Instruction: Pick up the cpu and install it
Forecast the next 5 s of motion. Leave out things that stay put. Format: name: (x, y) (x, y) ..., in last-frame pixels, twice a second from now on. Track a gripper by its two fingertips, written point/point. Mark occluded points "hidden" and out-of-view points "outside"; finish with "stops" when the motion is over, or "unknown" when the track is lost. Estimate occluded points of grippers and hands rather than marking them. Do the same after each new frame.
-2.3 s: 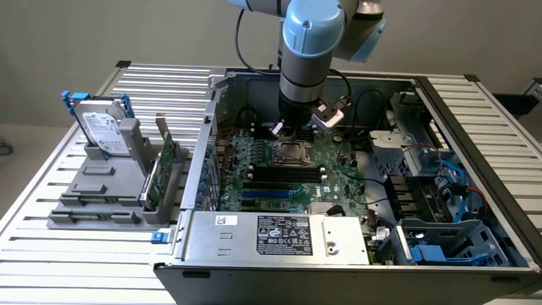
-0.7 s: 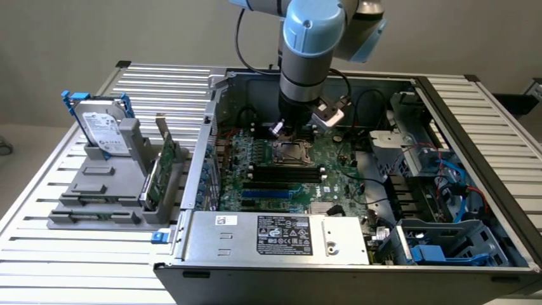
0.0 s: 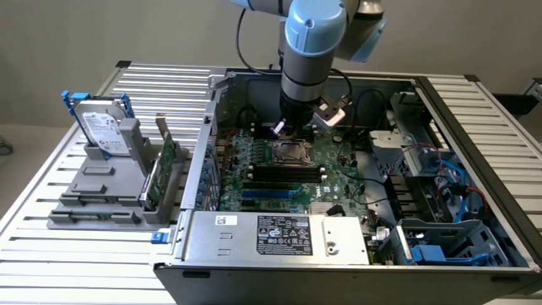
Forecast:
gripper: (292, 137)/(293, 137) (292, 137)/(292, 136) (292, 135)/(292, 135) (291, 135)/(291, 135) (291, 133)/(291, 132) (290, 128)/(291, 128) (289, 125)/(289, 124) (284, 124)/(284, 124) (281, 124)/(281, 124) stops

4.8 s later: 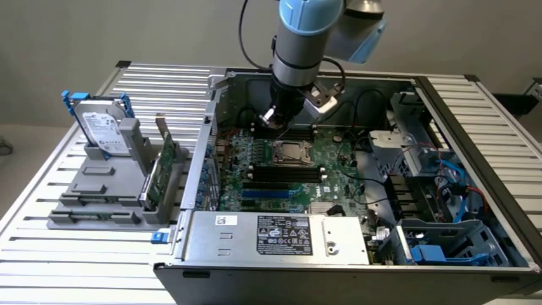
gripper: (281, 128)/(281, 128) (281, 129)/(282, 129) (282, 129)/(282, 129) (284, 130)/(284, 129) (285, 130)/(286, 130) (287, 130)/(287, 130) (288, 131)/(288, 131) (288, 133)/(288, 133) (290, 134)/(290, 134) stops

